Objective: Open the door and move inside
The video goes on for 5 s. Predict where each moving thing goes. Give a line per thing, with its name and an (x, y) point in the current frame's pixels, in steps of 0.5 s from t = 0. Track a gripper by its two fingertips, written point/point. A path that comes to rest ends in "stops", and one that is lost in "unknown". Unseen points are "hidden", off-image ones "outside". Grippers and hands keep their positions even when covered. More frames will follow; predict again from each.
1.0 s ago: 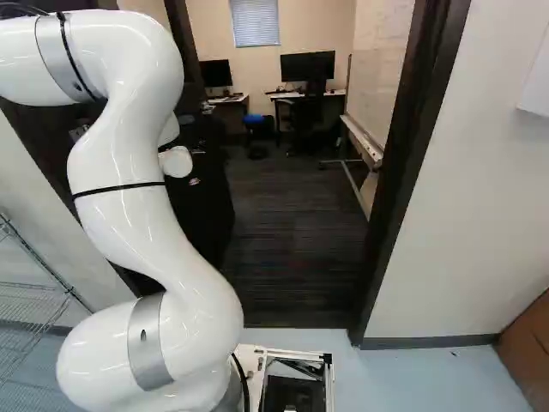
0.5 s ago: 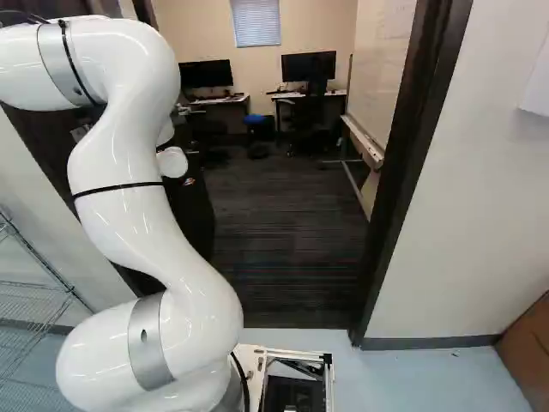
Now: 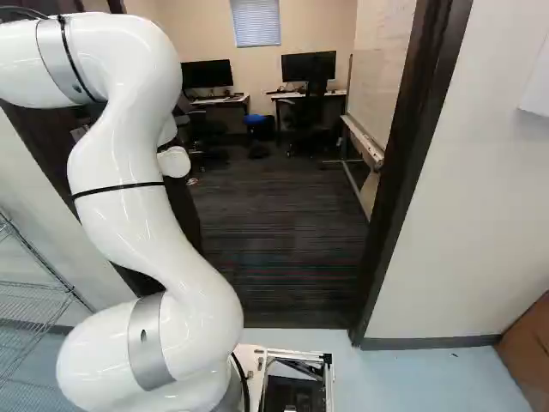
robot gripper: (157, 120)/(185, 118) (167, 118)/(195, 117) (177, 117)/(206, 116) (189, 117)/(218, 116) (199, 116)/(229, 116) (209, 116)/(239, 116) (217, 116)/(247, 116) (219, 118)/(250, 118) (220, 121)/(252, 121) (218, 129)/(254, 128) (214, 143)/(255, 142)

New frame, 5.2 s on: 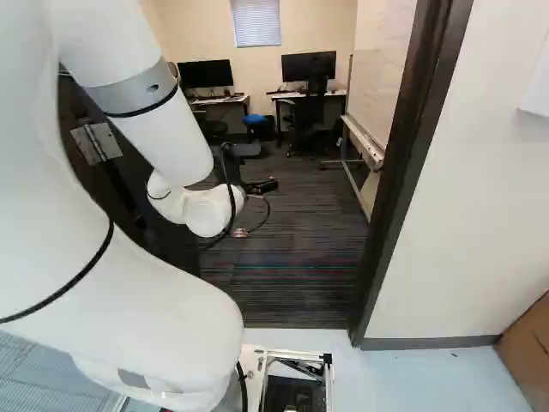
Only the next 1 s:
robot gripper: (213, 148)/(256, 148) (208, 161)/(257, 160) (205, 167)/(257, 167)

